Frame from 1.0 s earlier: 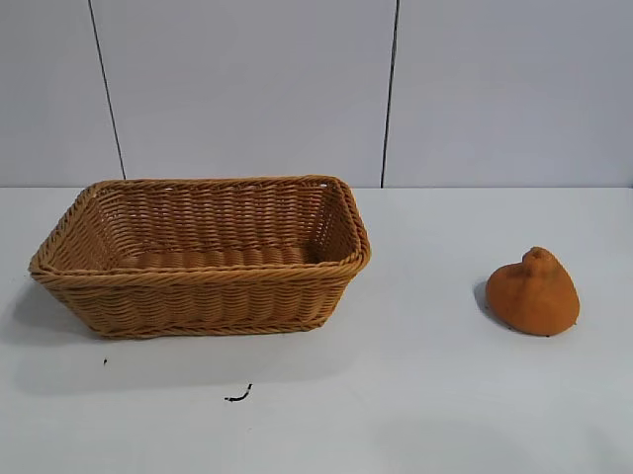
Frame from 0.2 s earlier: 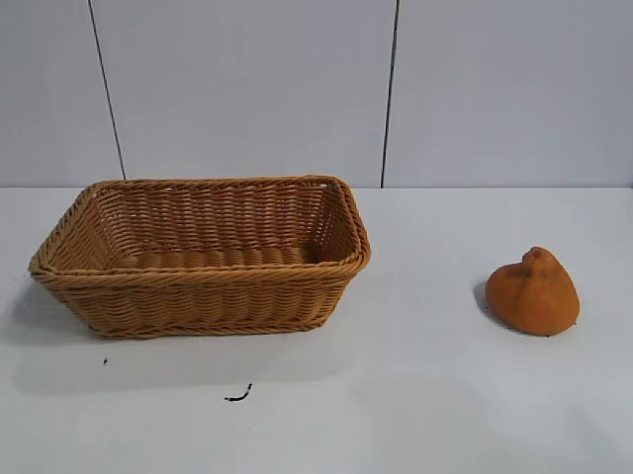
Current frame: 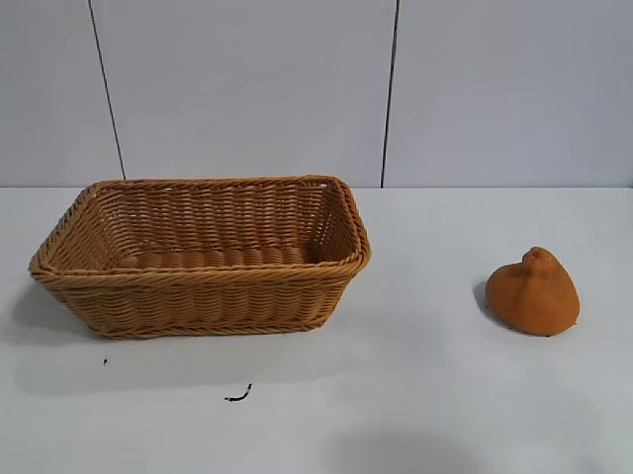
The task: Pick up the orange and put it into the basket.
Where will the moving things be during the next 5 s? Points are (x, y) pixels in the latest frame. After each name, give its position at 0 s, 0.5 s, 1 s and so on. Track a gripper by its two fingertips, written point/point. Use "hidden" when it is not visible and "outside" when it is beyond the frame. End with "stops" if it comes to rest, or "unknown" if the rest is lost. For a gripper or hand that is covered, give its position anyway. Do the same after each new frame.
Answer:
orange plush fruit: (533, 294) (533, 294) (533, 294) (533, 294) (541, 285) (552, 193) (506, 102) (354, 120) (244, 187) (251, 231) (254, 254)
black robot gripper: outside outside (528, 211)/(630, 219) (500, 278)/(594, 288) (524, 291)/(564, 284) (535, 206)/(566, 195) (488, 113)/(521, 104) (339, 131)/(370, 122) (230, 195)/(258, 186) (213, 186)/(284, 176) (284, 163)/(376, 157)

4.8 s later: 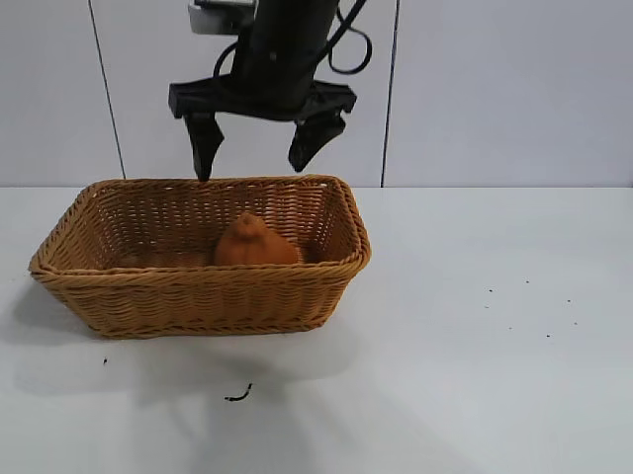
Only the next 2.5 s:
black robot gripper: (204, 181)/(297, 171) (371, 144)/(461, 141) (477, 125)/(567, 126) (521, 140)/(597, 140) (587, 155)/(631, 158) outside

